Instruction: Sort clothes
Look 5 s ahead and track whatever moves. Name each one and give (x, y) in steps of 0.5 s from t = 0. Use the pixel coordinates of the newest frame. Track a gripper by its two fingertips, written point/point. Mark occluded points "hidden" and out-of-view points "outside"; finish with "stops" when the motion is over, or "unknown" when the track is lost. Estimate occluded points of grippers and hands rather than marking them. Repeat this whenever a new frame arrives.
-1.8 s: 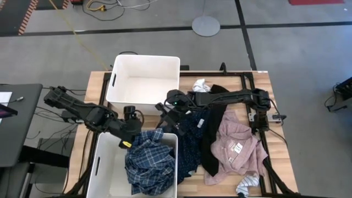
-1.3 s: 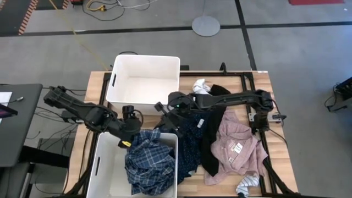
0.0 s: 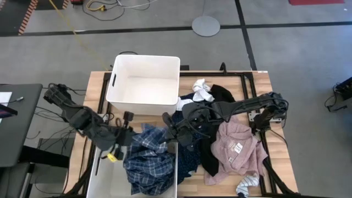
blue plaid garment: (150, 161) (149, 164) (149, 168) (149, 171) (149, 171) (150, 171) (149, 171) (149, 170) (148, 170) stops
robot's left gripper: (143, 137)/(143, 137) (126, 163)/(126, 163) (125, 172)/(125, 172) (137, 157)/(137, 157) (137, 157)/(137, 158) (139, 156)/(138, 163) (135, 150)/(133, 160) (147, 160)/(142, 170) (151, 158)/(148, 167) (153, 158)/(149, 167) (149, 137)/(146, 147)
robot's right gripper: (161, 144)/(161, 144) (170, 139)/(166, 134) (172, 130)/(168, 124) (177, 135)/(173, 129) (183, 137)/(179, 131) (186, 138)/(181, 132) (189, 142)/(184, 135) (192, 144)/(187, 137) (194, 146)/(189, 139) (195, 145)/(190, 139) (201, 137)/(197, 129)

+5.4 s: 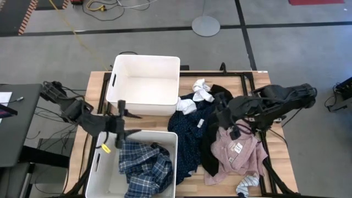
black garment: (214, 129) (214, 129) (214, 129) (214, 129) (214, 129) (215, 128) (209, 128) (196, 123) (189, 120) (186, 119) (184, 117)
robot's left gripper: (142, 118)/(141, 128) (134, 107)/(135, 118) (137, 113)/(137, 124) (141, 115)/(140, 125) (145, 117)/(144, 127) (146, 118)/(145, 128) (147, 117)/(146, 127) (151, 111)/(152, 124) (172, 106)/(170, 124) (189, 99)/(188, 117) (188, 108)/(188, 109)
robot's right gripper: (211, 125)/(208, 117) (220, 119)/(219, 112) (215, 125)/(214, 118) (213, 131)/(212, 121) (212, 138)/(210, 127) (215, 131)/(215, 129) (211, 118)/(211, 118) (201, 104)/(201, 104) (190, 98)/(190, 98) (180, 106)/(180, 106) (184, 107)/(184, 105)

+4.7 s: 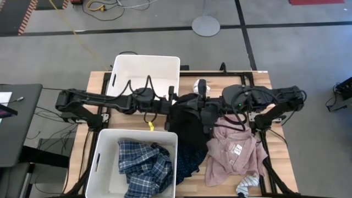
black garment: (187, 120) (181, 115) (170, 105) (162, 92) (158, 83) (154, 75) (150, 67) (126, 95) (103, 123) (114, 134) (132, 140)
robot's left gripper: (191, 103)/(189, 116) (183, 103)/(183, 104) (164, 89)/(164, 91) (157, 76)/(157, 78) (148, 56)/(148, 57) (144, 50)/(145, 51) (145, 54)/(145, 55) (113, 85)/(113, 87) (89, 111)/(88, 113) (124, 129)/(123, 130) (130, 141)/(129, 142)
robot's right gripper: (180, 107)/(180, 107) (188, 108)/(188, 102) (195, 116)/(195, 103) (183, 108)/(185, 96) (183, 99)/(186, 88) (185, 101)/(187, 90) (186, 106)/(188, 96) (186, 105)/(188, 95) (183, 104)/(185, 94) (184, 105)/(185, 95) (183, 115)/(182, 105)

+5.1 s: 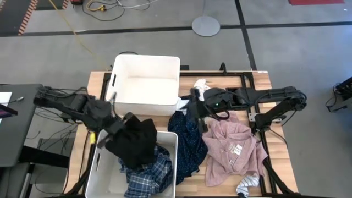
black garment: (133, 141) (137, 146) (139, 148) (140, 149) (141, 150) (141, 151) (142, 153) (143, 155) stops
robot's left gripper: (132, 143)/(131, 144) (138, 153)/(137, 154) (142, 156)/(141, 158) (143, 151)/(139, 161) (147, 147)/(143, 156) (134, 149)/(129, 158) (135, 148)/(131, 157) (143, 154)/(139, 162) (142, 160)/(138, 168) (141, 154)/(137, 164) (142, 146)/(139, 156)
robot's right gripper: (181, 121)/(179, 111) (164, 141)/(160, 131) (159, 153)/(154, 143) (161, 168)/(155, 158) (153, 169)/(148, 159) (157, 167)/(156, 166) (158, 171)/(155, 166) (166, 174)/(158, 162) (179, 158)/(174, 146) (200, 154)/(197, 142) (193, 152)/(192, 141)

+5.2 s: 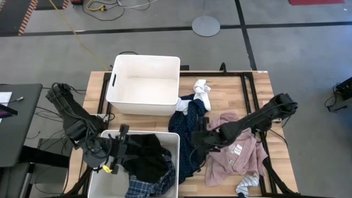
white sock: (202, 93) (202, 93) (202, 93) (203, 94) (202, 95) (201, 95) (200, 98) (192, 110) (185, 114) (184, 109) (187, 118)
robot's left gripper: (141, 146)/(139, 156) (141, 145)/(139, 155) (141, 145)/(138, 154) (141, 144)/(138, 154) (141, 144)/(138, 153) (141, 142)/(139, 151) (147, 130)/(146, 139) (167, 117)/(166, 130) (183, 108)/(183, 122) (190, 108)/(191, 122) (185, 105)/(186, 119)
robot's right gripper: (193, 139)/(194, 129) (197, 106)/(201, 99) (201, 98)/(205, 94) (202, 96)/(206, 92) (202, 99)/(207, 95) (200, 93)/(201, 93) (201, 90)/(201, 90) (201, 99)/(201, 99) (191, 105)/(191, 105) stops

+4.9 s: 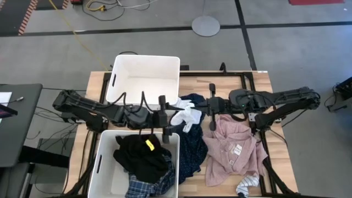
white sock: (186, 117) (188, 121) (187, 120) (183, 107) (168, 89) (152, 73) (151, 81) (150, 88) (149, 94) stops
robot's left gripper: (185, 109)/(186, 123) (188, 102)/(189, 115) (191, 113)/(191, 114) (188, 105)/(188, 105) (170, 75)/(170, 75) (150, 65)/(151, 65) (148, 71)/(149, 73) (149, 69)/(152, 77) (152, 94)/(152, 104) (151, 123)/(149, 133) (152, 134)/(149, 144)
robot's right gripper: (191, 107)/(191, 107) (191, 111)/(191, 111) (191, 111)/(191, 111) (193, 112)/(194, 106) (201, 121)/(202, 111) (211, 132)/(212, 122) (217, 142)/(218, 133) (220, 148)/(221, 138) (220, 149)/(221, 140) (216, 147)/(218, 138) (223, 155)/(224, 146)

